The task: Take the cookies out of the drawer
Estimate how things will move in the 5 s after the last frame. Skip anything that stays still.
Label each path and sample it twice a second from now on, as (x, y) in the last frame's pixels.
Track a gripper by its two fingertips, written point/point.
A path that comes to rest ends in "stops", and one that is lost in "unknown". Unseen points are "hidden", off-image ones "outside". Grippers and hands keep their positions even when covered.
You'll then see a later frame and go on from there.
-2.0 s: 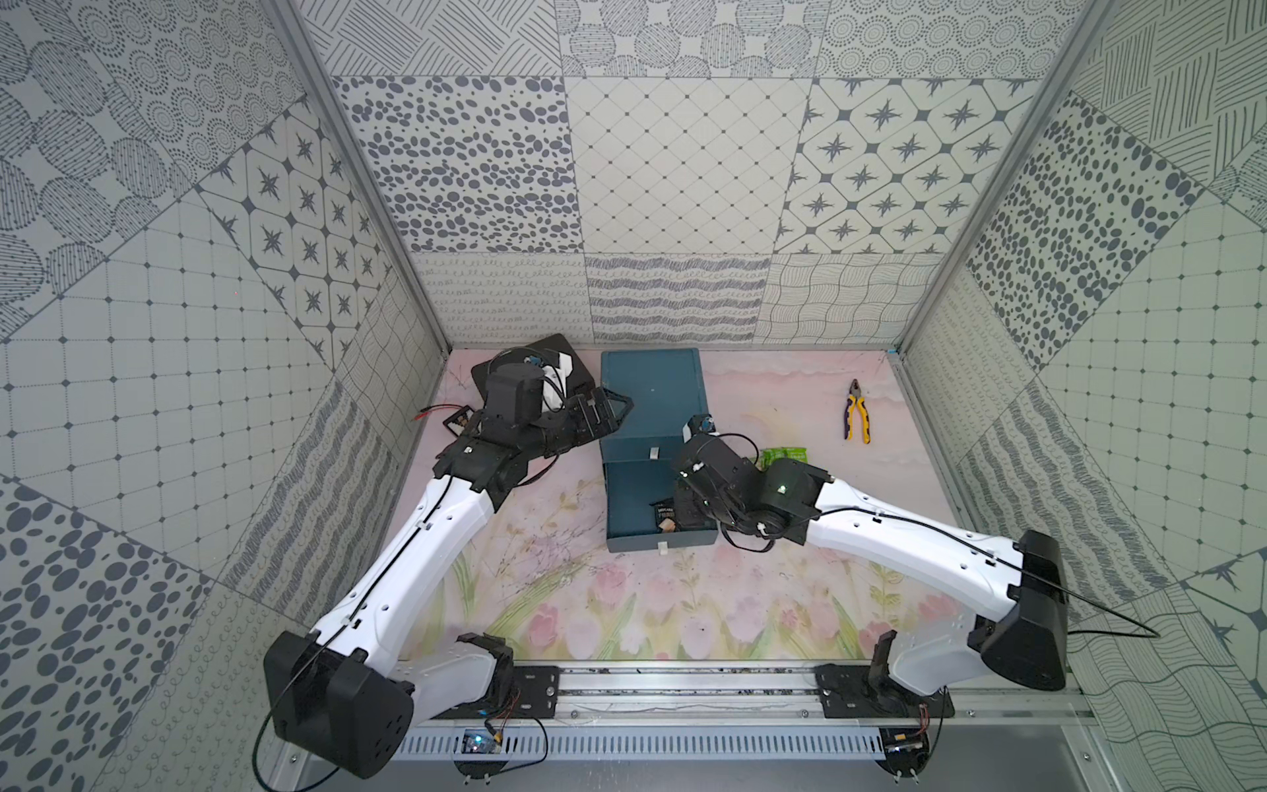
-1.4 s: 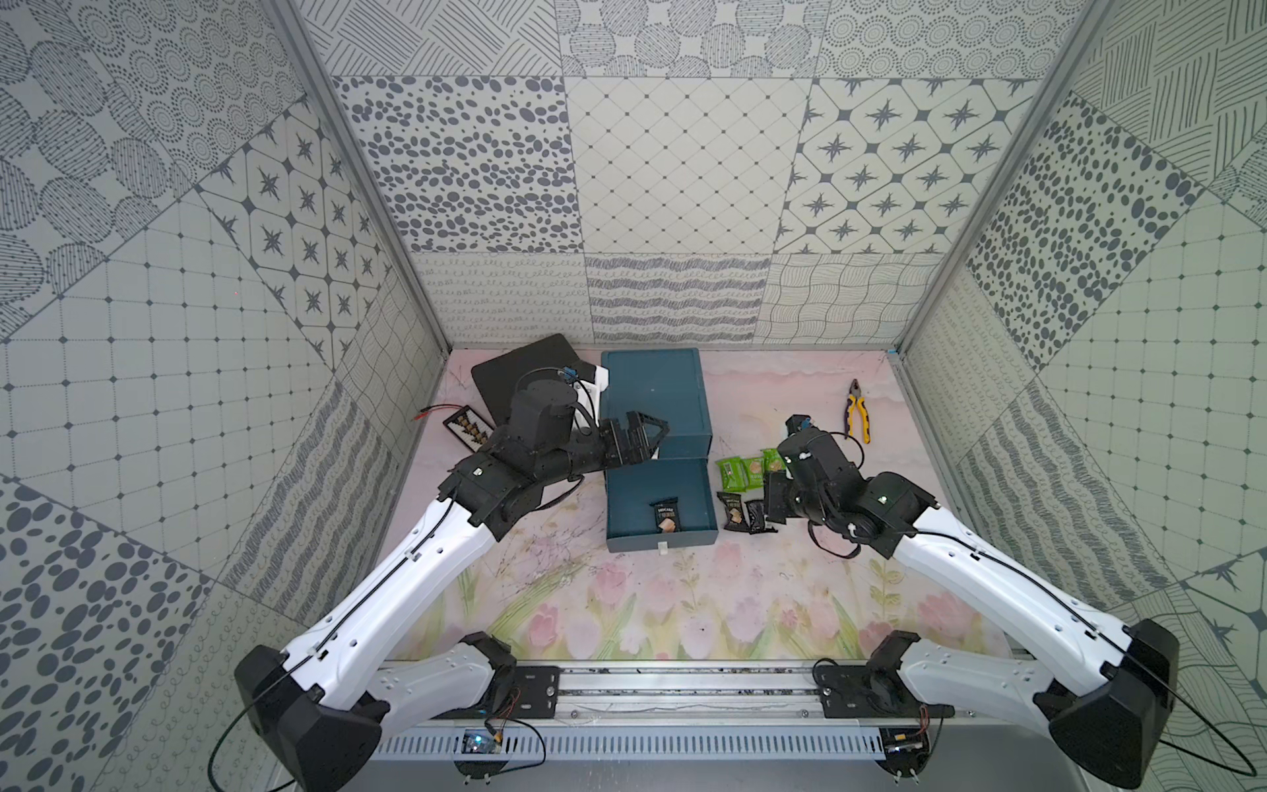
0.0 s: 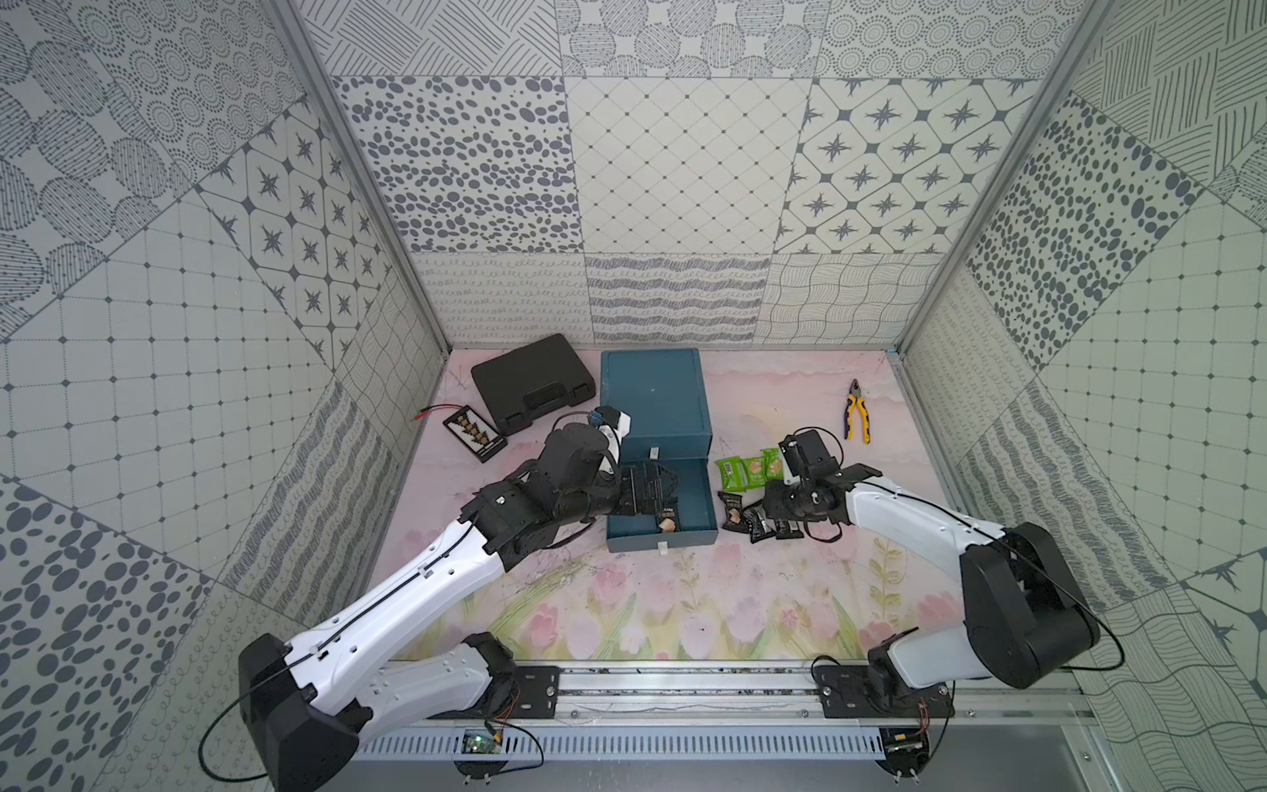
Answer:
robot's left gripper: (631, 480)/(677, 479) (582, 484)/(629, 476) (572, 488)/(615, 473) (576, 490)/(618, 475) (581, 486)/(621, 470) (581, 484)/(621, 468) (580, 475)/(619, 459) (578, 473)/(617, 456) (577, 482)/(615, 462) (580, 477)/(616, 456) (580, 469)/(616, 449)
robot's right gripper: (764, 503)/(788, 505) (726, 468)/(755, 467) (663, 508)/(698, 493) (655, 514)/(689, 498) (652, 512)/(680, 498) (658, 502)/(666, 498) (667, 485)/(673, 483) (659, 496)/(686, 486) (646, 511)/(675, 500) (647, 505)/(666, 498) (659, 500)/(667, 498)

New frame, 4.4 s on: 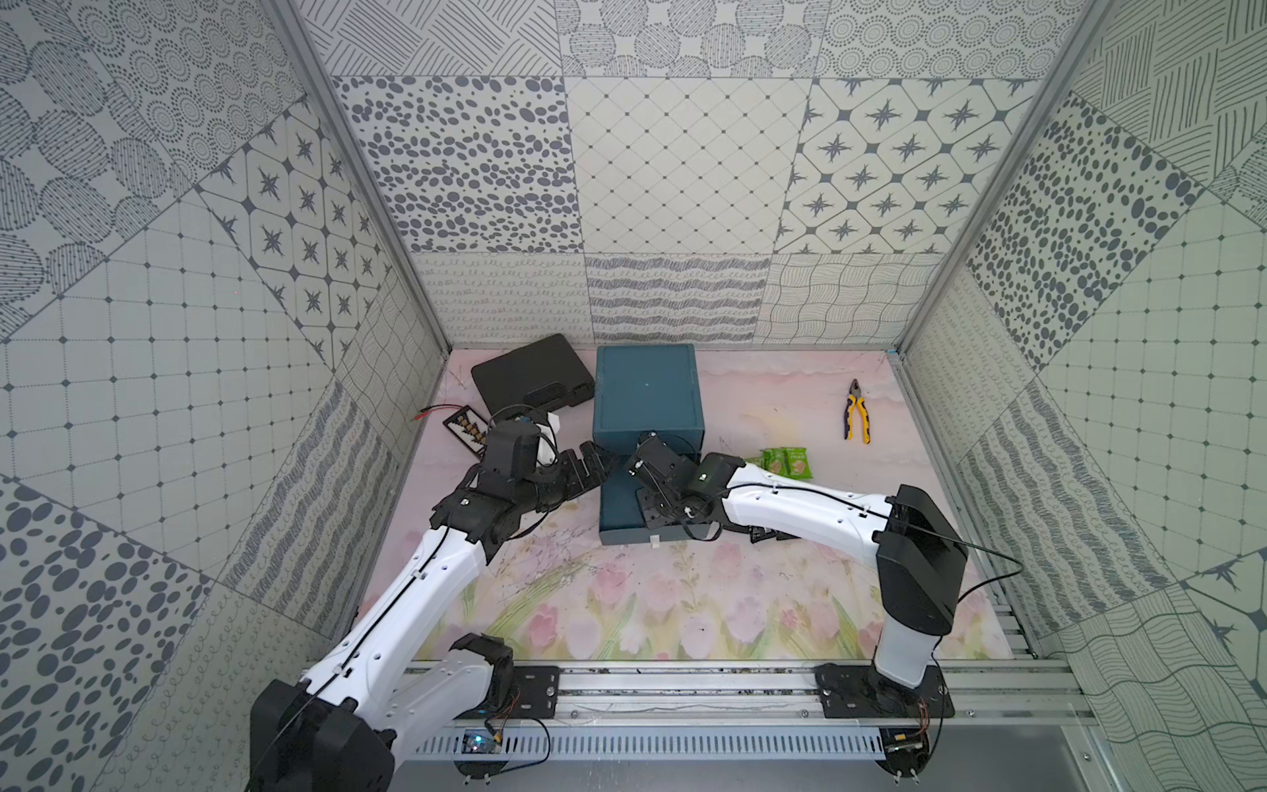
teal drawer with white tab: (653, 497) (653, 497) (653, 497) (653, 497) (653, 497) (653, 497) (653, 497) (653, 497) (653, 491) (653, 470) (653, 457)
robot's left gripper: (580, 478)/(616, 457) (581, 472)/(616, 452) (579, 458)/(614, 438) (610, 458)/(648, 444) (651, 462)/(693, 453) (634, 439)/(677, 430) (607, 409)/(650, 395) (593, 401)/(635, 383) (597, 404)/(636, 385) stops
robot's right gripper: (644, 507)/(667, 498) (656, 501)/(664, 498) (667, 475)/(674, 474) (761, 467)/(768, 466) (806, 494)/(813, 493) (795, 499)/(808, 497) (770, 475)/(801, 475) (731, 536)/(740, 536) (693, 544)/(695, 544) (681, 496)/(682, 496) (682, 479)/(683, 479)

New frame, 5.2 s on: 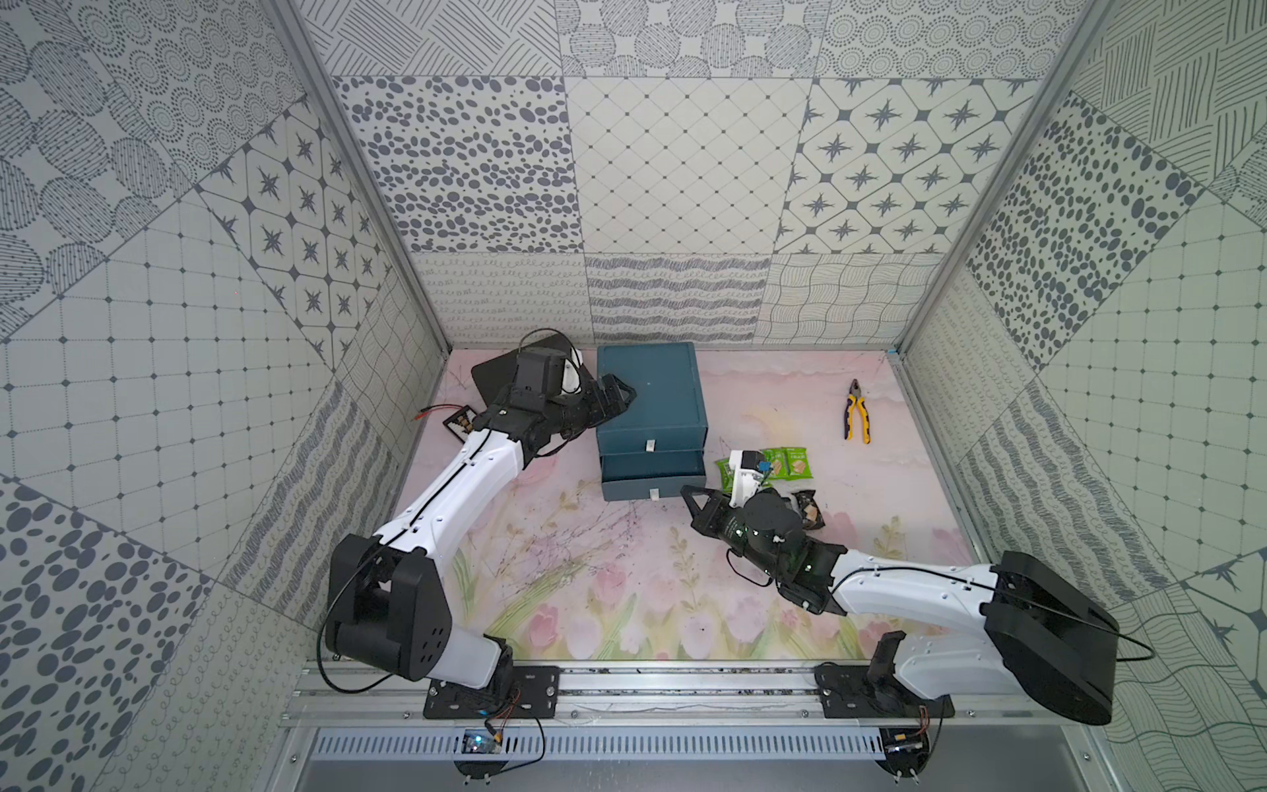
teal drawer with white tab: (653, 457) (651, 445) (651, 434) stops
teal drawer with white tab: hidden (651, 449) (651, 449) (651, 449) (651, 449) (651, 449) (651, 449) (650, 447) (651, 456) (652, 479) (655, 501)
pale yellow cookie packet: hidden hidden hidden hidden hidden hidden hidden hidden (639, 469) (641, 483) (643, 503)
pale yellow cookie packet: hidden hidden hidden hidden hidden hidden hidden hidden (618, 471) (619, 485) (620, 505)
pale yellow cookie packet: hidden hidden hidden hidden hidden hidden hidden hidden (661, 467) (662, 482) (665, 503)
pale yellow cookie packet: hidden hidden hidden hidden hidden hidden hidden hidden (681, 467) (683, 482) (687, 503)
robot's right gripper: (684, 489)/(685, 489) (674, 471)/(675, 471) (659, 464)/(660, 465) (644, 474)/(657, 484) (649, 486)/(658, 495) (650, 486)/(658, 495) (650, 483)/(657, 491) (650, 481)/(652, 484) (652, 484)/(653, 486) (654, 511)/(655, 512) (656, 544)/(657, 545)

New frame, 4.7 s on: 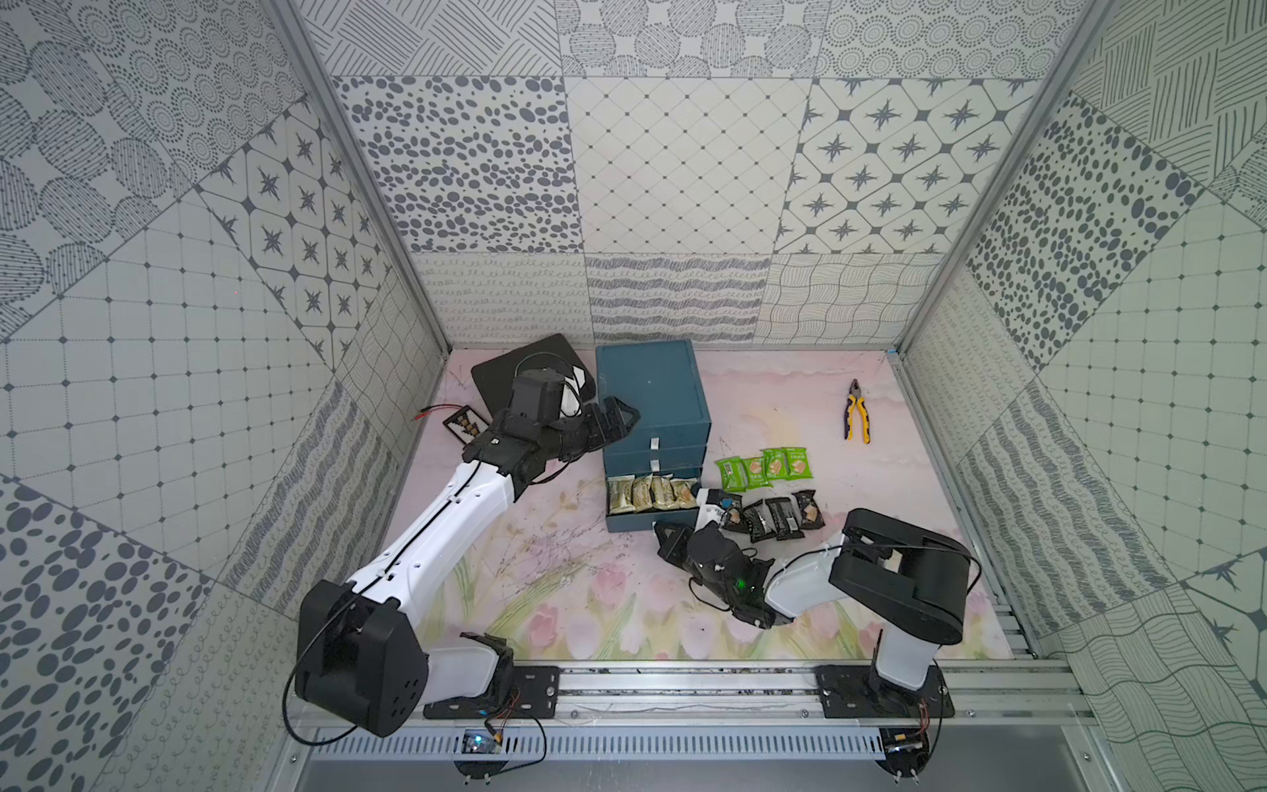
pale yellow cookie packet: (641, 493) (644, 511) (645, 517) (645, 517) (645, 517) (645, 517) (645, 517) (645, 517) (659, 510) (716, 535) hidden
robot's left gripper: (602, 434)/(639, 416) (603, 442)/(641, 425) (595, 467)/(634, 449) (575, 506)/(614, 485) (573, 524)/(611, 502) (576, 522)/(613, 500) (576, 522)/(614, 500) (578, 517)/(615, 495) (585, 511)/(622, 491) (608, 520)/(647, 507) (626, 530)/(667, 519)
robot's right gripper: (655, 527)/(656, 528) (656, 550)/(658, 551) (655, 541)/(674, 546) (667, 488)/(684, 492) (653, 513)/(672, 515) (640, 512)/(662, 515) (634, 513)/(654, 515) (638, 514)/(647, 515) (651, 504)/(660, 504) (712, 526)/(721, 527) (740, 561)/(748, 563)

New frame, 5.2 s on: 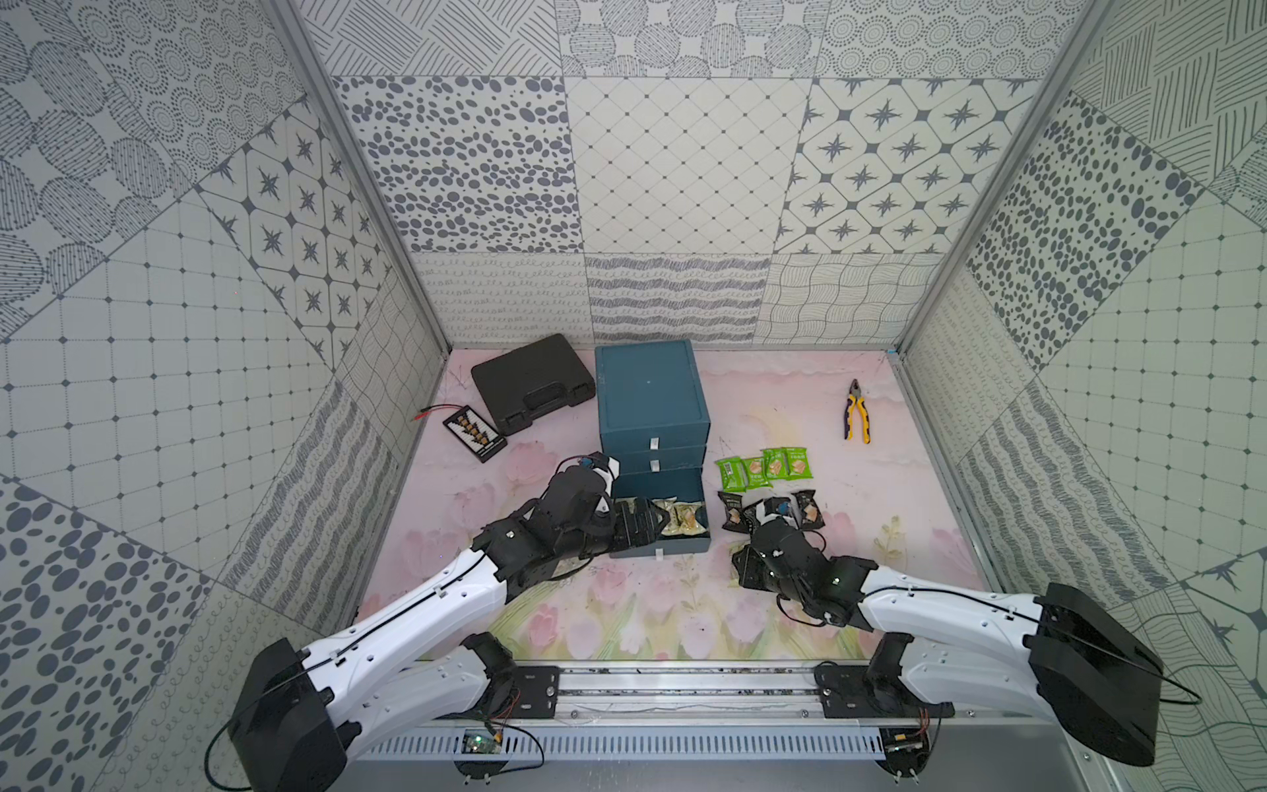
pale yellow cookie packet: (622, 519) (622, 519) (622, 519) (622, 519) (622, 519) (622, 519) (622, 519) (622, 519) (629, 514) (666, 521) (713, 532)
robot's left gripper: (627, 528)/(668, 517) (624, 524)/(666, 512) (607, 519)/(651, 509) (580, 515)/(624, 500) (570, 526)/(610, 506) (578, 540)/(613, 516) (576, 533)/(610, 510) (572, 532)/(606, 511) (566, 527)/(602, 507) (575, 528)/(612, 513) (612, 533)/(650, 530)
robot's right gripper: (734, 558)/(743, 560) (727, 554)/(743, 557) (734, 548)/(760, 553) (716, 530)/(739, 532) (662, 517)/(685, 517) (628, 521)/(651, 522) (614, 520)/(636, 521) (617, 520)/(630, 521) (626, 516)/(628, 516) (638, 511)/(640, 510) (693, 525)/(694, 525)

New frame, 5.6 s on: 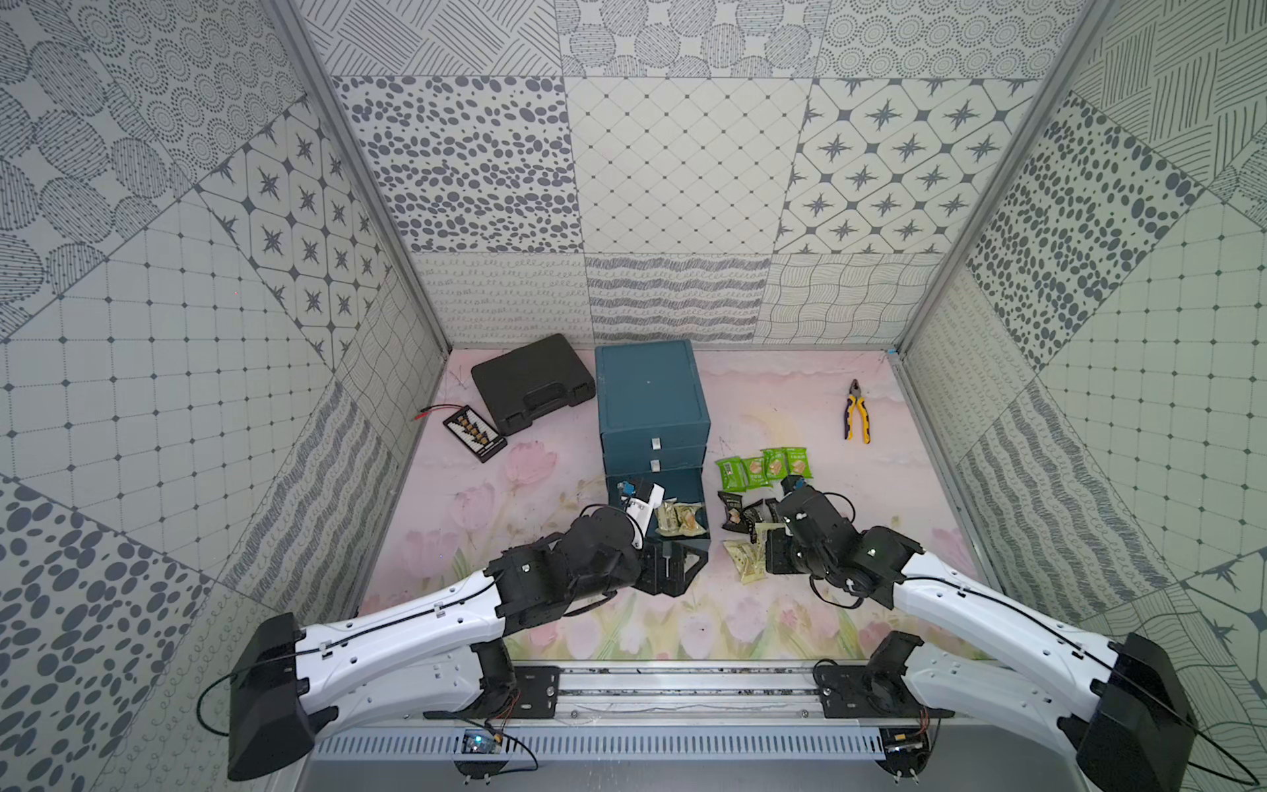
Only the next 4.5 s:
robot's left gripper: (663, 544)/(705, 556) (667, 537)/(710, 549) (667, 535)/(711, 547) (665, 532)/(709, 544) (630, 522)/(673, 535) (602, 542)/(645, 547) (588, 559)/(629, 555) (586, 553)/(627, 548) (587, 547)/(627, 542) (586, 541)/(627, 535)
robot's right gripper: (766, 546)/(768, 546) (775, 560)/(777, 560) (769, 566)/(771, 566) (762, 564)/(773, 564) (751, 527)/(780, 529) (680, 507)/(709, 506) (650, 506)/(677, 505) (649, 518)/(674, 516) (655, 515)/(664, 514) (659, 513)/(664, 512)

